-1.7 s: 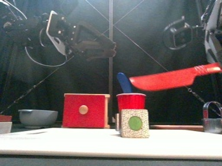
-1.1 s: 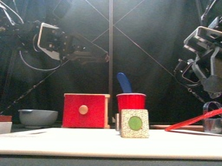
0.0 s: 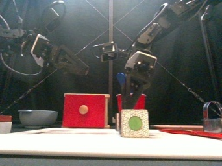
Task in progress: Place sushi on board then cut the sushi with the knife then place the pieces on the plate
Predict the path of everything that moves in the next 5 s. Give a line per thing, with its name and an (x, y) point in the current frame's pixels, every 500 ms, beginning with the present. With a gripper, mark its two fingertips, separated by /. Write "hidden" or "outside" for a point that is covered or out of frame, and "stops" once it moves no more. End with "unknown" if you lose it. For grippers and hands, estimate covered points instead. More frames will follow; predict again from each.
sushi piece with red dot: (124, 122) (150, 111) (170, 104) (166, 114) (163, 122) stops
sushi piece with red dot: (129, 123) (129, 123) (129, 123) (129, 123) (129, 123) (129, 123) (129, 123) (129, 123) (129, 123) (148, 117) (181, 109)
robot's left gripper: (78, 75)/(76, 74) (75, 78)/(73, 78) (75, 79)/(73, 78) (76, 76)/(70, 76) (74, 76)/(69, 76) (73, 80)/(69, 80) (72, 82)/(69, 82) (72, 82)/(69, 83) (70, 86)/(68, 86) stops
robot's right gripper: (124, 108)/(120, 110) (124, 115)/(122, 116) (169, 99)/(171, 103) (153, 116)/(166, 121) (158, 98)/(167, 105) (127, 101)/(126, 104) (122, 107)/(122, 109) (124, 105)/(124, 108) (125, 113)/(125, 114) (133, 111)/(133, 112) (180, 112)/(184, 113)

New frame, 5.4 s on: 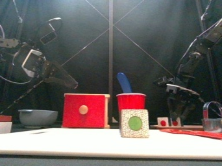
sushi piece with green dot: (132, 123) (132, 123) (132, 123) (132, 123) hidden hidden (182, 102) (189, 116) (191, 121) stops
robot's left gripper: (68, 88)/(65, 89) (70, 86)/(68, 86) (70, 85)/(69, 86) (70, 86)/(68, 86) (75, 62)/(68, 60) (70, 55)/(63, 42) (70, 54)/(62, 40) (69, 55)/(62, 42) (69, 55)/(62, 42) (71, 55)/(64, 42) (70, 56)/(64, 44)
robot's right gripper: (168, 122)/(177, 124) (173, 87)/(170, 98) (129, 100)/(128, 105) (129, 103)/(128, 107) (130, 113)/(129, 115) (136, 104)/(136, 106) (179, 102)/(183, 105) (187, 121)/(193, 122) (184, 120)/(193, 122) (163, 83)/(160, 96) (131, 104)/(129, 112)

